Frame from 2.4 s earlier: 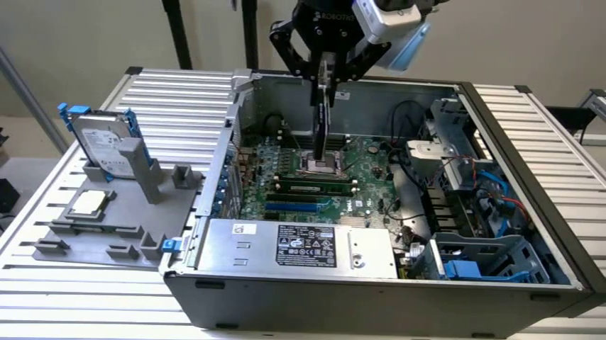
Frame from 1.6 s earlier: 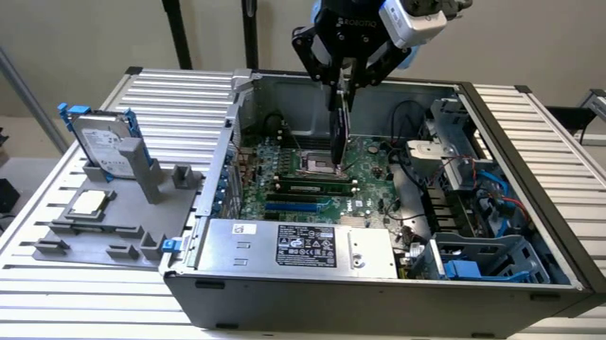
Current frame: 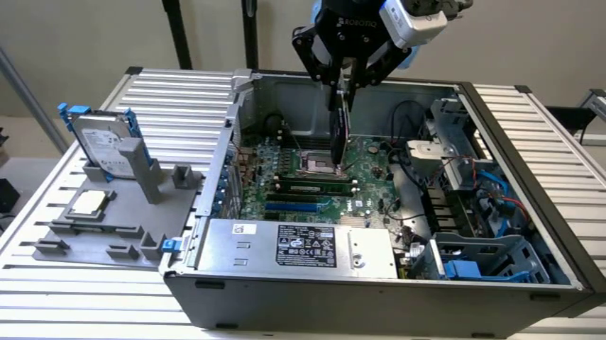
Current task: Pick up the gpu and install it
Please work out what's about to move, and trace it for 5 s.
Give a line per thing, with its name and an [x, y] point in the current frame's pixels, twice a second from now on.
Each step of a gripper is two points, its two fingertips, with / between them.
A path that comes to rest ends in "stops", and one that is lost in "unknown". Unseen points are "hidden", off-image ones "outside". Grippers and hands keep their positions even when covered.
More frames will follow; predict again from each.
gripper: [346, 108]/[333, 108] [346, 108]/[333, 108] [345, 108]/[333, 108] [345, 108]/[333, 109] [345, 108]/[333, 110] [344, 109]/[333, 111] [344, 110]/[333, 113] [343, 111]/[333, 115] [342, 113]/[333, 117] stops

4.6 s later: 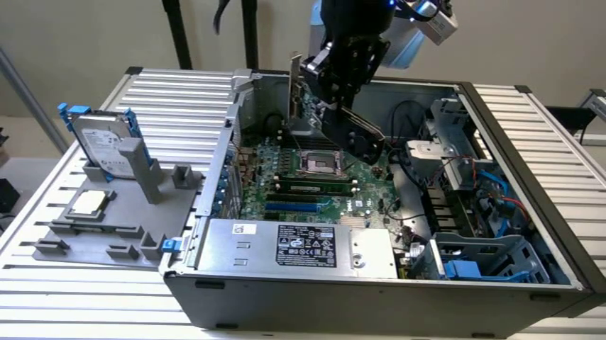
graphics card with black cooler: [337, 125] [336, 125] [336, 126] [335, 127] [335, 128] [334, 129] [334, 130] [333, 131] [331, 131] [325, 138] [317, 145]
gripper: [341, 115]/[333, 120] [341, 117]/[333, 122] [340, 118]/[333, 124] [339, 120]/[334, 126] [338, 121]/[334, 127] [338, 121]/[335, 128] [337, 122]/[335, 129] [337, 122]/[335, 130] [334, 123]/[334, 131] [330, 127]/[329, 135] [322, 135]/[322, 143]

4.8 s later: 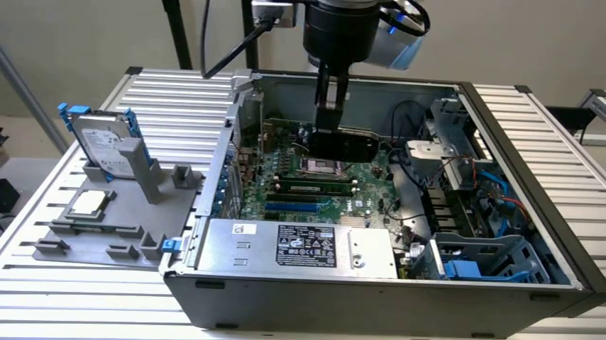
graphics card with black cooler: [321, 142] [312, 149] [305, 156] [301, 162] [298, 167] [296, 171] [295, 175] [293, 179] [291, 183] stops
gripper: [325, 132]/[325, 140] [317, 139]/[316, 147] [310, 147]/[309, 155] [304, 154]/[303, 162] [302, 158]/[301, 167] [301, 162]/[300, 171] [299, 167]/[298, 175] [298, 171]/[297, 179] [296, 175]/[295, 183] [296, 178]/[295, 187] [295, 181]/[295, 189]

